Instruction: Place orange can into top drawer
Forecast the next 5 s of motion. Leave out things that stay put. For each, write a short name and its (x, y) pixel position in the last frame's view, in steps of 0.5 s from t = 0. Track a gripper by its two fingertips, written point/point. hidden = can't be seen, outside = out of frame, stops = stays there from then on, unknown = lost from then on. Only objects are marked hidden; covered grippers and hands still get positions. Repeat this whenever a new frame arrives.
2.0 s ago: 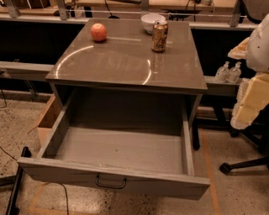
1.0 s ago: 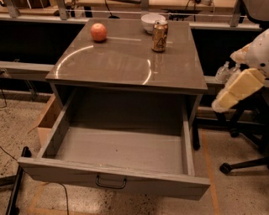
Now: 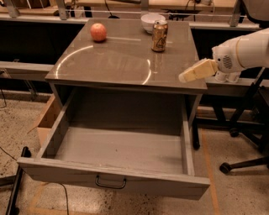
orange soda can: (160, 36) (160, 36) (160, 36) (160, 36) (160, 36) (160, 36) (160, 36) (160, 36) (160, 36) (163, 34) (166, 32)
robot gripper: (181, 79)/(214, 50) (177, 69)/(210, 43) (174, 62)/(208, 38) (170, 57)/(203, 38) (162, 48)/(195, 34) (156, 42)/(185, 30) (148, 39)/(175, 27) (146, 36)/(170, 26) (147, 34)/(164, 26) (154, 31)/(161, 26) (157, 30)/(164, 25)

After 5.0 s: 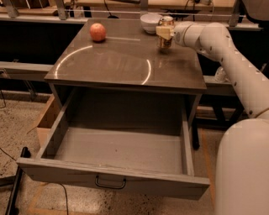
orange soda can: (166, 32) (159, 30) (154, 32) (149, 38) (145, 44) (139, 48) (137, 49) (130, 55) (121, 62) (113, 66) (110, 76)
robot gripper: (157, 30)/(164, 25) (151, 27)/(159, 21) (145, 30)/(154, 23) (141, 36)/(150, 28) (136, 42)/(146, 33) (131, 46)/(141, 36) (129, 47)/(139, 37) (121, 53)/(131, 43) (113, 59)/(123, 49) (105, 65)/(115, 53) (101, 76)/(111, 62)

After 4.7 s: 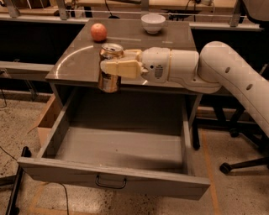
orange soda can: (111, 68) (109, 80) (108, 92) (108, 103) (110, 106) (112, 110) (112, 115) (111, 121) (110, 126) (109, 130) (109, 131)
robot gripper: (102, 66)/(112, 54) (101, 81)/(110, 65) (100, 95)/(108, 76) (100, 107)/(108, 88) (102, 110)/(109, 92) (104, 114)/(110, 96) (105, 120)/(111, 101) (104, 127)/(110, 108) (103, 132)/(108, 113) (102, 136)/(107, 117) (102, 137)/(107, 119)

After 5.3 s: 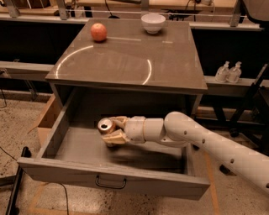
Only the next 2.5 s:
robot gripper: (102, 138)/(107, 120) (102, 149)/(112, 115) (107, 146)/(119, 110) (117, 135)/(129, 107) (134, 127)/(146, 100) (150, 107)/(154, 98)

